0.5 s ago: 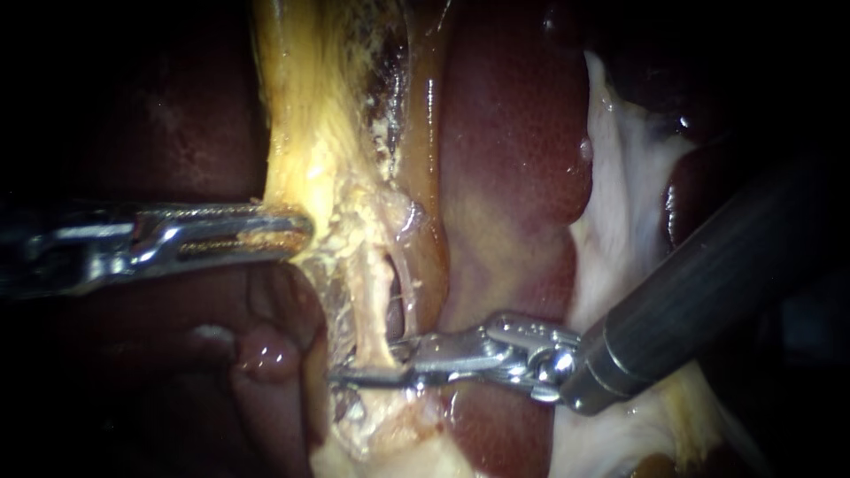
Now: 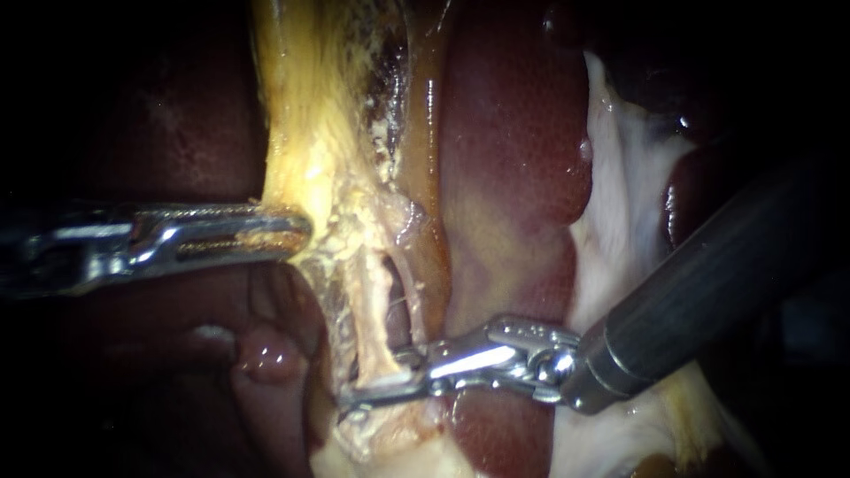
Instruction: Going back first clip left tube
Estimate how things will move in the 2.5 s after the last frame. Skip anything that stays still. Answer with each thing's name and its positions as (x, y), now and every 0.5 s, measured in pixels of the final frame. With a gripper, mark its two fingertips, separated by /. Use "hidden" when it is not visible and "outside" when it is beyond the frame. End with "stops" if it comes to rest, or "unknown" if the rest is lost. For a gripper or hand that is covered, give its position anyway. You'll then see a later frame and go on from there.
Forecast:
yellow gallbladder tissue: (323, 130) (320, 130) (317, 130) (317, 130) (331, 130) (345, 130)
left gripper: (308, 224)/(305, 244) (305, 224)/(303, 246) (303, 224)/(300, 246) (304, 224)/(301, 246) (323, 223)/(320, 244) (344, 223)/(340, 243)
right gripper: (361, 365)/(340, 402) (396, 345)/(377, 414) (413, 332)/(424, 401) (462, 279)/(472, 361) (475, 249)/(486, 340) (475, 239)/(487, 332)

